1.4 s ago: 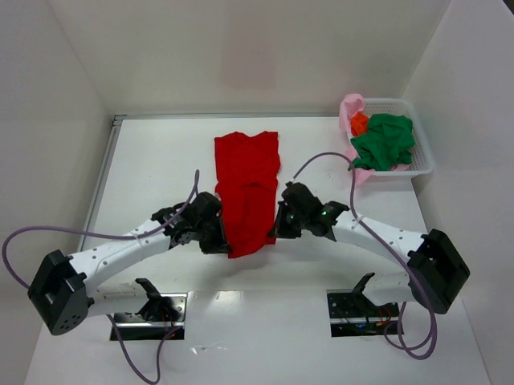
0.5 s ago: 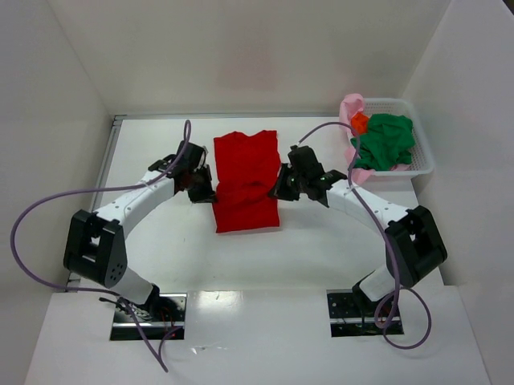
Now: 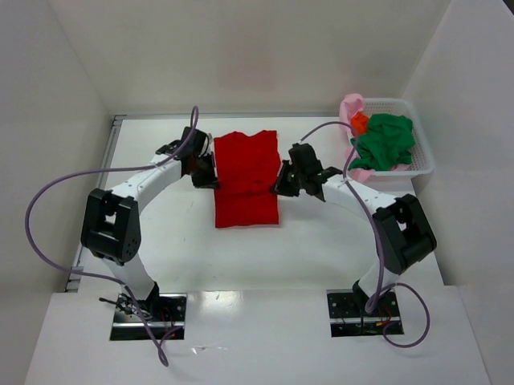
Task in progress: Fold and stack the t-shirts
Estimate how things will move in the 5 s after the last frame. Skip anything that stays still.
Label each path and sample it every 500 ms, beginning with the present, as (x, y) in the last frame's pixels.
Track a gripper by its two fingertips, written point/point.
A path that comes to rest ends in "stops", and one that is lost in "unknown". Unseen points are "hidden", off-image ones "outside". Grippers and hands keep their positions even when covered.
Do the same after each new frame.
left gripper: (218, 188)/(219, 185) (217, 183)/(219, 180) (216, 178)/(218, 175) (218, 173)/(220, 171) (225, 168)/(227, 166) (225, 167)/(229, 164) (214, 172)/(224, 167) (204, 177)/(220, 170) (200, 204)/(218, 196) (200, 220)/(218, 211) (206, 220)/(217, 214)
right gripper: (270, 189)/(272, 192) (271, 184)/(273, 188) (272, 179)/(274, 183) (274, 173)/(276, 176) (277, 164)/(280, 166) (279, 159)/(284, 163) (279, 163)/(290, 168) (278, 166)/(296, 174) (270, 188)/(292, 196) (260, 215)/(282, 223) (264, 217)/(278, 223)

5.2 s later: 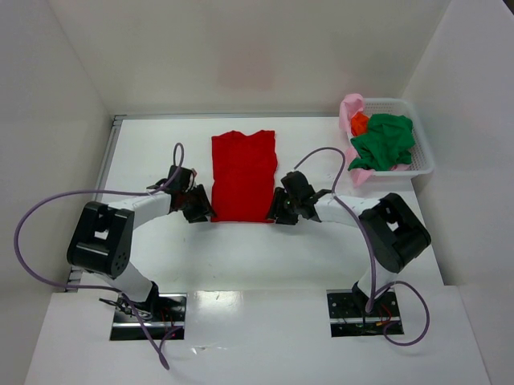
red t-shirt: (243, 176) (244, 178) (244, 179) (249, 187) (249, 195) (248, 193) (248, 190) (250, 187) (251, 185) (251, 185) (251, 192)
left gripper: (208, 221)/(216, 216) (210, 221)/(215, 217) (213, 221)/(214, 218) (214, 222)/(216, 220) (210, 211)/(212, 208) (210, 190)/(212, 188) (212, 172)/(214, 170) (214, 167)/(218, 165) (205, 164)/(217, 159) (220, 178)/(222, 176) (225, 205)/(227, 203)
right gripper: (266, 218)/(276, 223) (270, 219)/(277, 223) (275, 220)/(277, 222) (278, 221)/(281, 224) (282, 208)/(284, 211) (280, 186)/(282, 189) (278, 167)/(280, 170) (279, 166)/(284, 169) (277, 163)/(290, 171) (275, 179)/(277, 182) (271, 202)/(273, 204)

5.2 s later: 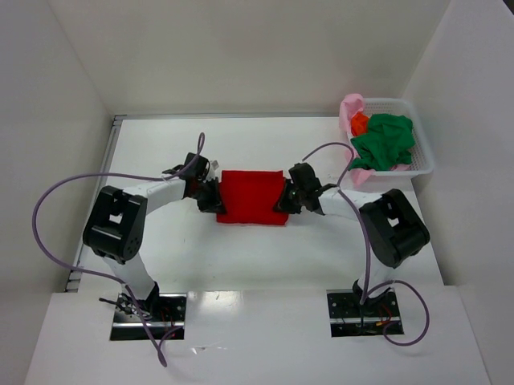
left gripper: (224, 213)/(226, 212) (219, 205)/(227, 202) (217, 223)/(225, 219) (219, 232)/(223, 229) (220, 230)/(222, 228) (217, 229)/(219, 226) (215, 229)/(218, 227) (216, 233)/(218, 231) (207, 228)/(212, 225) (199, 198)/(217, 194) (198, 197)/(219, 192)
right gripper: (273, 209)/(275, 211) (274, 197)/(283, 203) (280, 210)/(291, 216) (280, 217)/(288, 222) (283, 220)/(287, 222) (285, 219)/(288, 221) (285, 217)/(290, 221) (284, 217)/(291, 221) (285, 214)/(293, 219) (280, 181)/(299, 188) (285, 180)/(304, 188)

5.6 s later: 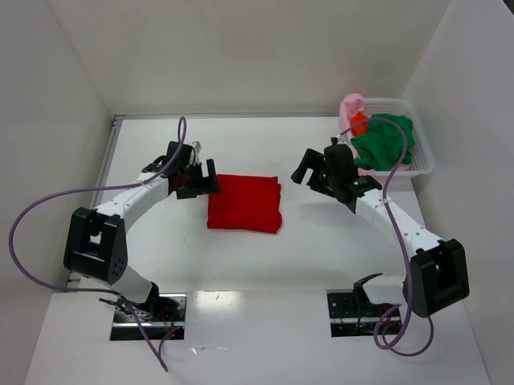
red t-shirt: (245, 203) (245, 203) (246, 204) (237, 191) (220, 169) (186, 150) (159, 139) (148, 136) stops
left gripper: (197, 197)/(221, 192) (202, 201)/(224, 196) (209, 205)/(227, 201) (207, 192)/(220, 189) (197, 168)/(202, 165) (170, 148)/(174, 145) (139, 137)/(144, 133) (139, 140)/(149, 135) (175, 151)/(195, 144) (150, 177)/(170, 160) (140, 173)/(150, 154)
right gripper: (292, 180)/(311, 188) (290, 181)/(310, 190) (290, 182)/(310, 191) (290, 182)/(311, 191) (290, 179)/(311, 188) (284, 157)/(305, 167) (281, 152)/(302, 162) (283, 151)/(304, 162) (287, 150)/(309, 162) (290, 155)/(311, 168) (291, 159)/(312, 172)

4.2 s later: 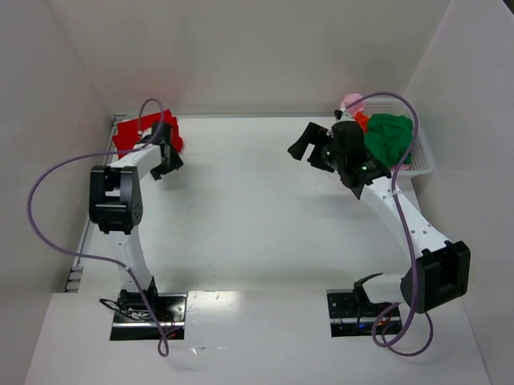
left gripper: (157, 180)/(182, 165) (143, 174)/(158, 155) (138, 172)/(147, 156) (132, 170)/(137, 159) (124, 166)/(127, 158) (115, 158)/(123, 140) (144, 138)/(138, 107) (178, 138)/(164, 103) (195, 154)/(188, 120) stops
right gripper: (289, 152)/(311, 165) (290, 158)/(312, 171) (290, 160)/(311, 172) (289, 162)/(309, 173) (288, 164)/(308, 174) (290, 161)/(310, 172) (295, 152)/(314, 164) (304, 146)/(322, 157) (316, 146)/(332, 155) (320, 145)/(335, 155) (324, 145)/(339, 154)

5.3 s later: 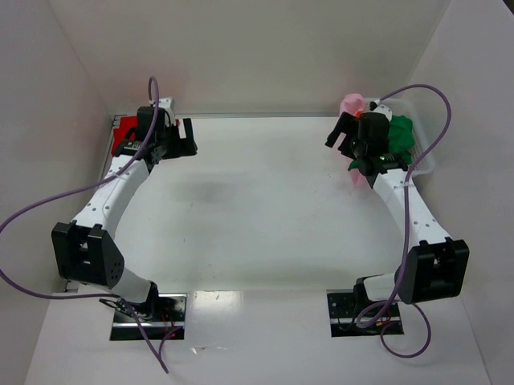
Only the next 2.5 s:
left gripper: (195, 154)/(189, 119) (194, 155)/(187, 120) (192, 157)/(184, 122) (190, 158)/(180, 124) stops

